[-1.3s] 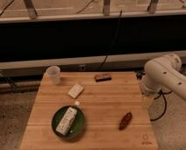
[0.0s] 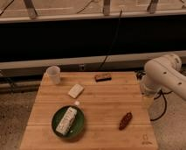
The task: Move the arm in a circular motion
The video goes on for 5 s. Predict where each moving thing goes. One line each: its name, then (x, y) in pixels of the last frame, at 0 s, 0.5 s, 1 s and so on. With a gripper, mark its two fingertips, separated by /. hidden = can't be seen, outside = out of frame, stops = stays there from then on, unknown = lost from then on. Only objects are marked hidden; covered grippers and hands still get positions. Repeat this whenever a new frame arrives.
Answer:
robot's right gripper: (143, 108)/(137, 87) (139, 107)/(133, 86) (125, 106)/(120, 85) (119, 105)/(113, 84) (112, 104)/(106, 84) (111, 107)/(105, 86) (113, 105)/(106, 84) (113, 105)/(106, 85) (112, 106)/(106, 85) (115, 107)/(109, 86) (113, 108)/(106, 87)

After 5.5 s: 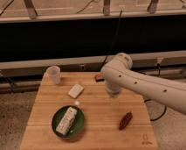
robot's right gripper: (113, 108)/(106, 87) (115, 108)/(107, 88) (115, 109)/(107, 88) (115, 109)/(107, 89) (115, 110)/(106, 89) (117, 111)/(108, 91) (116, 112)/(105, 92) (115, 113)/(104, 93) (115, 113)/(103, 93) (115, 113)/(102, 93) (115, 114)/(102, 94)

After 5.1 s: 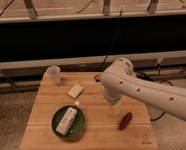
robot's right gripper: (114, 114)/(101, 94) (115, 114)/(101, 94) (116, 114)/(101, 94) (116, 113)/(101, 94) (117, 113)/(101, 95) (117, 113)/(100, 96) (116, 114)/(98, 98) (116, 116)/(97, 101) (120, 117)/(100, 102) (122, 116)/(103, 102) (124, 115)/(105, 101)

